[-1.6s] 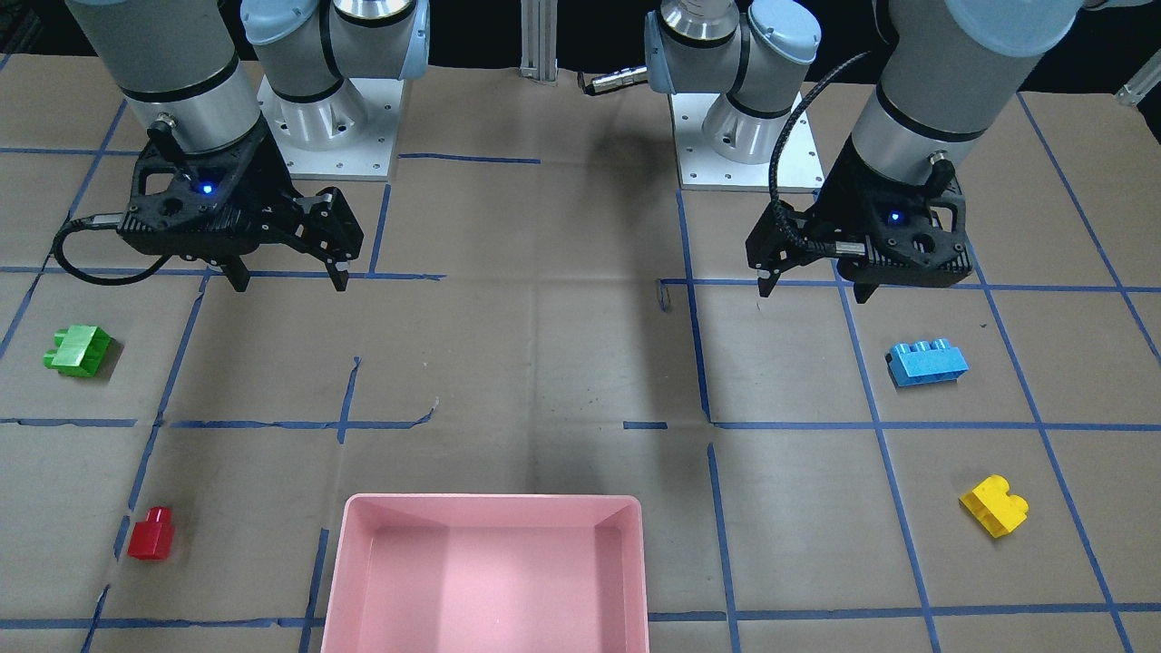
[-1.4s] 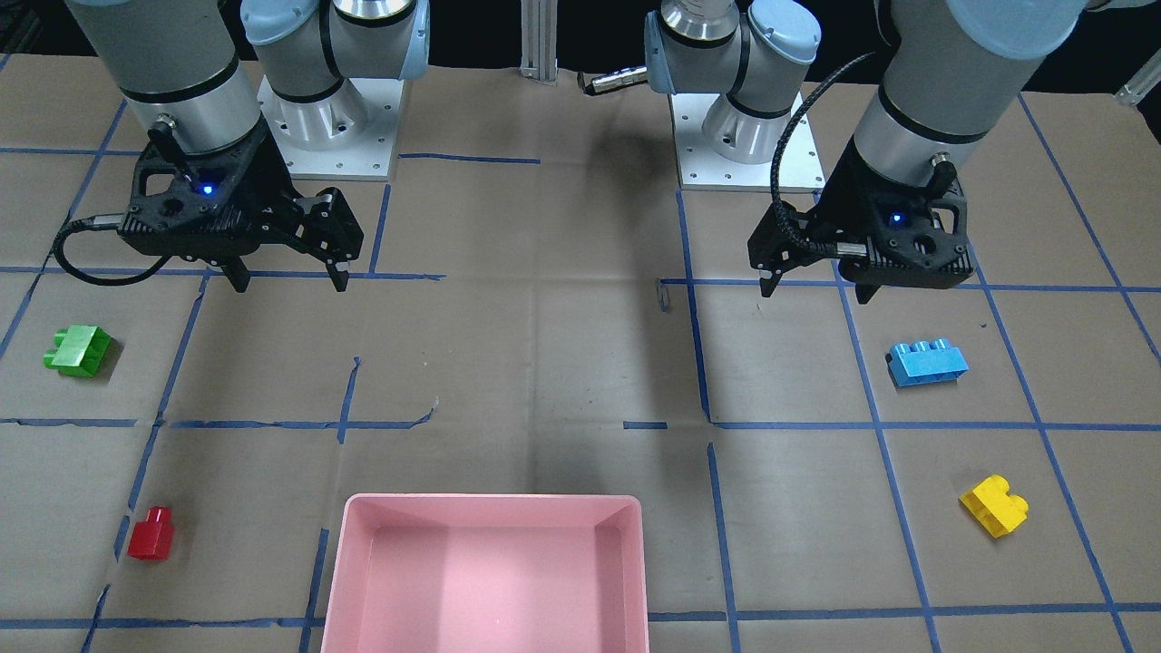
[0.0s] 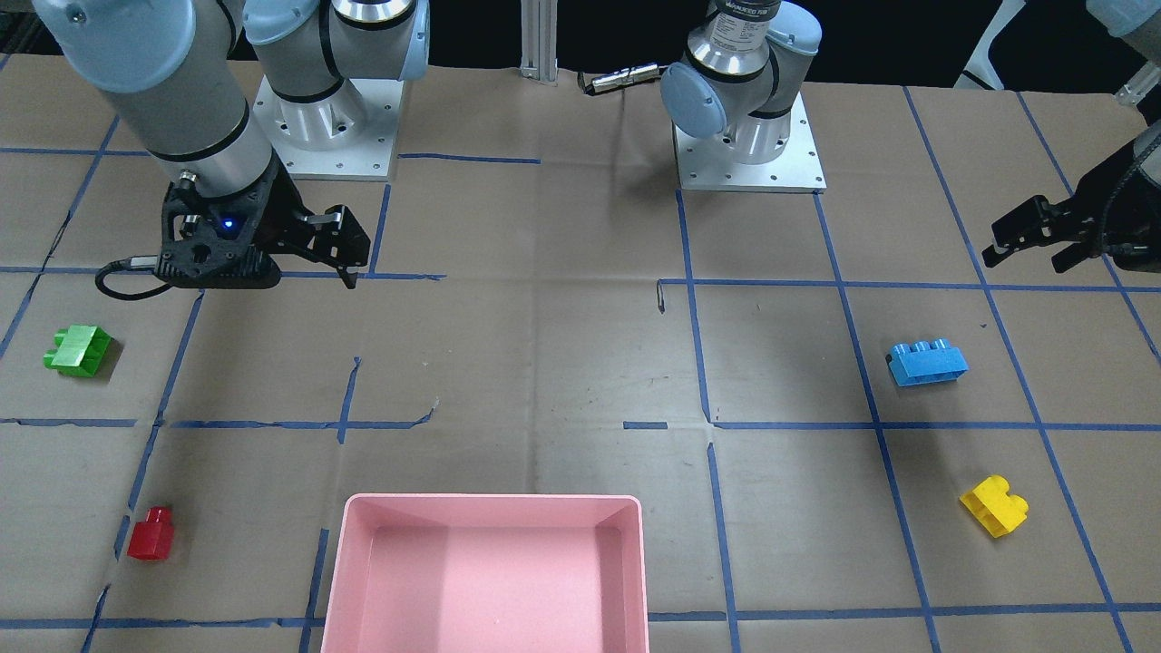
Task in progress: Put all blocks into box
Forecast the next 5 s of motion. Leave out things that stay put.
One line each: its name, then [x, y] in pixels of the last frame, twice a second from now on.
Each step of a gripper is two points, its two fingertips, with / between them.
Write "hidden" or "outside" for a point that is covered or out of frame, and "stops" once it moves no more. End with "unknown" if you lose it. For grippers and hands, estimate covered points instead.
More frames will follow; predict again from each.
green block: [78, 350] [78, 350] [78, 350] [78, 350] [78, 350] [78, 350] [78, 350] [78, 350] [74, 349] [62, 347] [50, 345]
robot's left gripper: [1049, 268]/[984, 263] [1040, 272]/[975, 244] [1017, 287]/[970, 232] [995, 318]/[954, 264] [964, 333]/[926, 282] [945, 349]/[913, 300] [931, 370]/[903, 320] [928, 379]/[902, 329] [923, 383]/[898, 335] [923, 385]/[900, 342] [921, 383]/[905, 351]
robot's right gripper: [348, 285]/[264, 286] [201, 309]/[109, 317] [40, 284]/outside [52, 315]/outside [78, 337]/[6, 340] [87, 350]/[18, 353] [96, 352]/[30, 354] [107, 346]/[43, 348] [106, 343]/[54, 344] [97, 340]/[58, 341] [56, 340]/[48, 340]

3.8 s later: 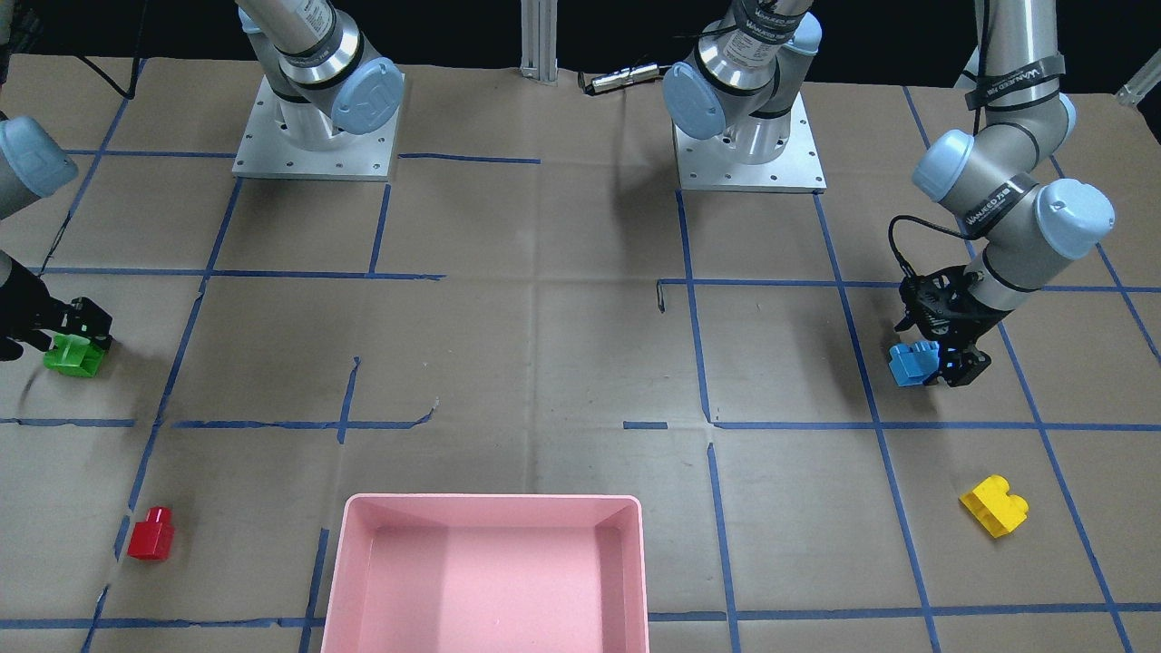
green block: [78, 350] [66, 348] [54, 346] [49, 367] [50, 406] [76, 451] [281, 537] [481, 620] [490, 615] [499, 610] [502, 608]
blue block: [927, 363] [927, 363] [927, 363] [939, 367] [962, 374] [985, 380] [1013, 377] [1037, 376] [961, 437] [885, 499] [757, 546]
robot's left gripper: [925, 381]/[899, 332] [924, 386]/[899, 338] [921, 383]/[904, 350] [926, 385]/[908, 352] [954, 393]/[933, 360] [992, 404]/[966, 370] [1030, 403]/[994, 367] [1043, 397]/[995, 364] [1015, 416]/[962, 391] [927, 481]/[869, 468] [769, 559]/[708, 556]
robot's right gripper: [109, 344]/[48, 346] [102, 341]/[61, 342] [72, 341]/[45, 342] [40, 337]/[36, 337] outside [80, 451]/[74, 454] [358, 531]/[354, 535] [440, 563]/[420, 585] [450, 533]/[383, 603] [329, 525]/[243, 585] [222, 509]/[126, 534]

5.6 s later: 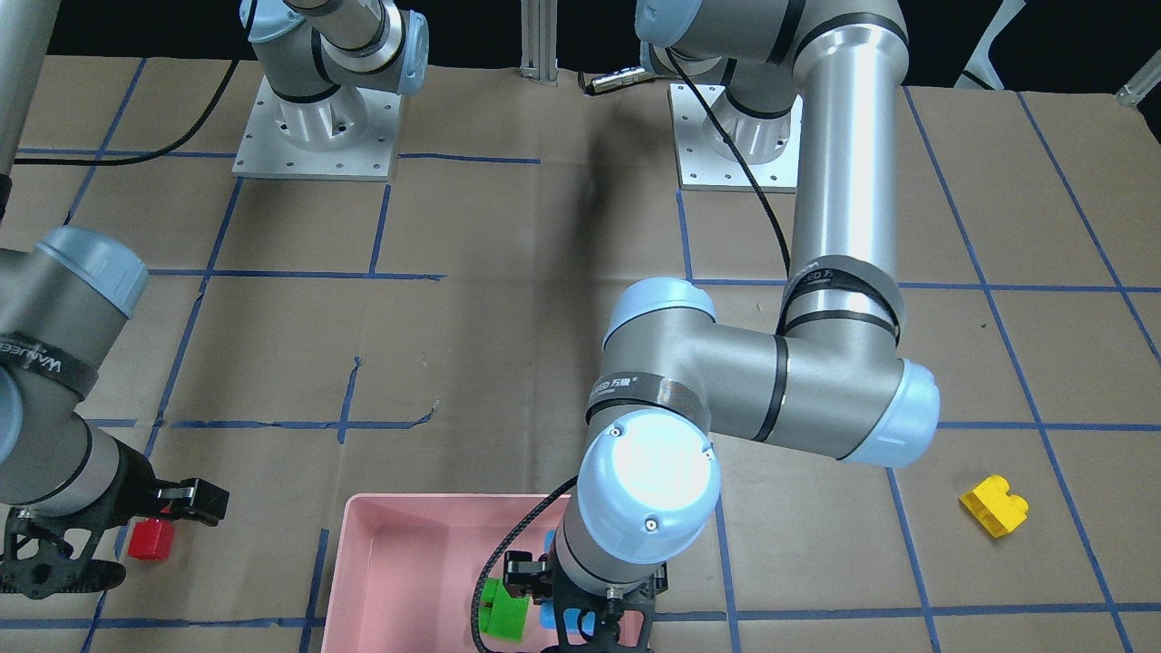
red block: [151, 533] [151, 533] [151, 533] [151, 533] [153, 533] [142, 530] [179, 545] [307, 591] [435, 636] stops
robot's left gripper: [601, 595]/[544, 593] [579, 593]/[516, 591] [628, 604]/[538, 602] [824, 583]/[730, 600] [1035, 535]/[958, 565] [1139, 506]/[1085, 548] [1101, 461]/[1072, 515] [1052, 460]/[1029, 514] [1027, 478]/[1003, 529] [1005, 478]/[980, 525] [1002, 481]/[980, 519]
robot's right gripper: [213, 516]/[130, 515] [188, 532]/[110, 529] [190, 546]/[113, 545] [203, 533]/[128, 534] [190, 532]/[145, 532] [169, 529]/[140, 529] [154, 530]/[121, 532] [347, 588]/[315, 601] [462, 628]/[431, 645] [482, 609]/[413, 647] [486, 593]/[406, 635]

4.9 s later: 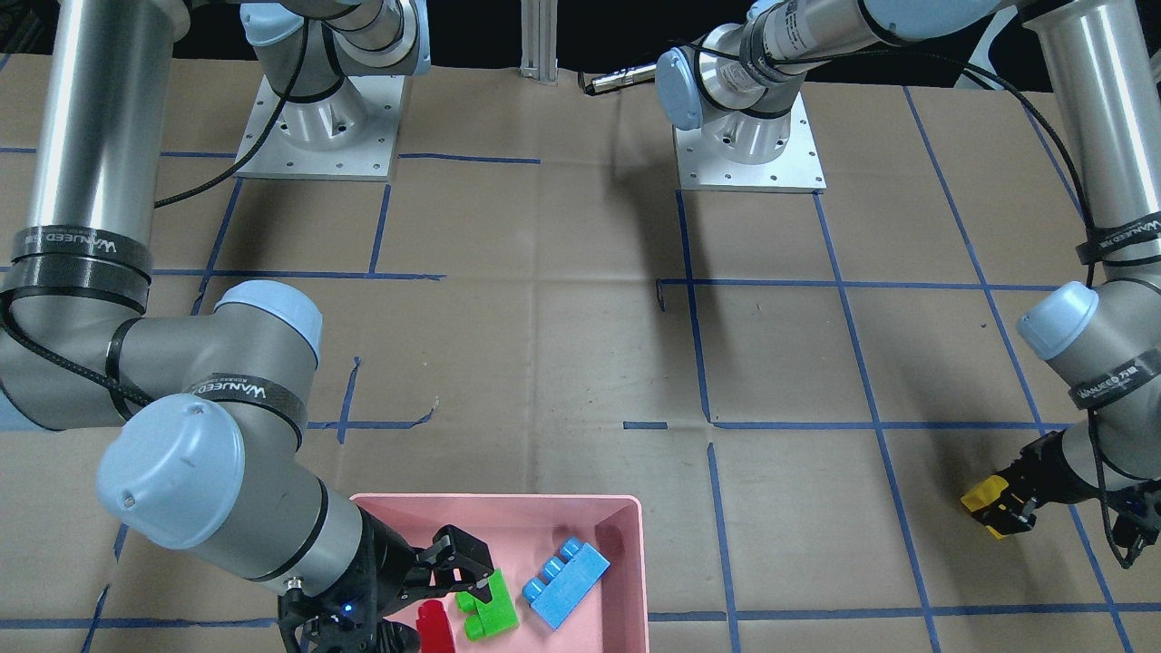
yellow block: [994, 506] [1016, 507] [1039, 508] [973, 525] [839, 557] [697, 581] [564, 602] hidden hidden hidden hidden
robot's left gripper: [1001, 479]/[979, 520] [1006, 485]/[988, 517] [1035, 483]/[1013, 515] [1038, 502]/[999, 528] [872, 529]/[817, 543] [674, 552]/[617, 562] [591, 580]/[534, 591] [602, 606]/[515, 623] [647, 557]/[557, 573] [777, 462]/[687, 463] [824, 312]/[738, 307]
robot's right gripper: [486, 594]/[406, 637] [483, 593]/[402, 635] [396, 547]/[305, 580] [317, 391]/[220, 414] [328, 254]/[237, 273] [325, 210]/[236, 210] [324, 206]/[236, 202] [321, 221]/[233, 217] stops

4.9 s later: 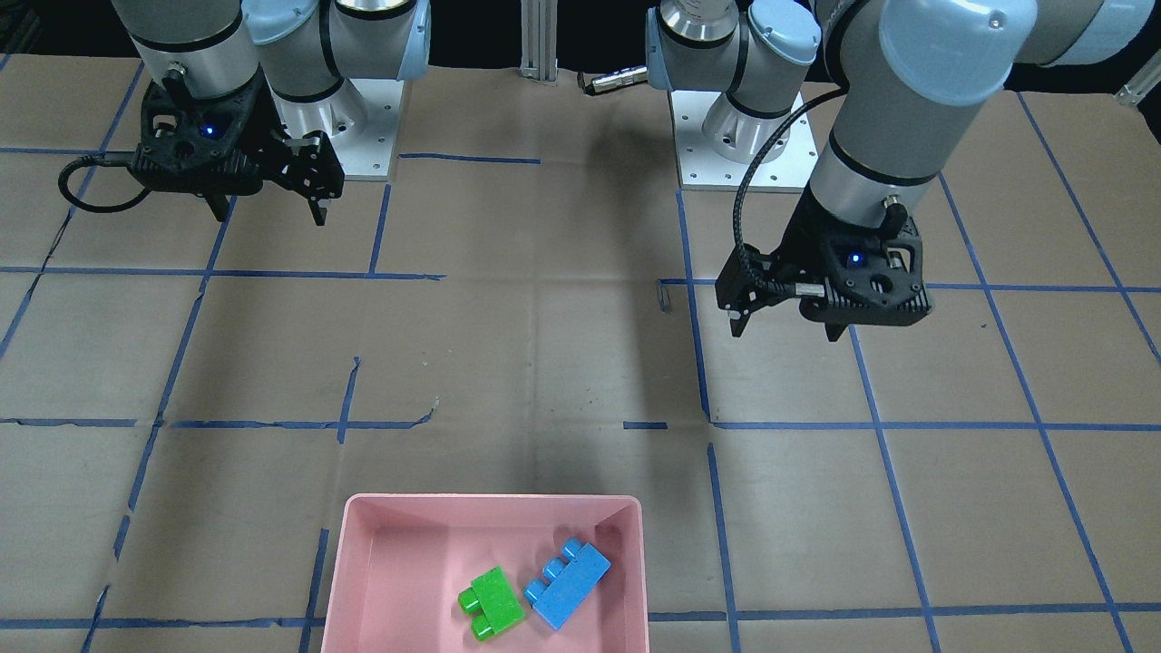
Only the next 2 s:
robot's left gripper: [822, 342]/[735, 338] [827, 275]/[740, 266] [824, 261]/[738, 250] stops

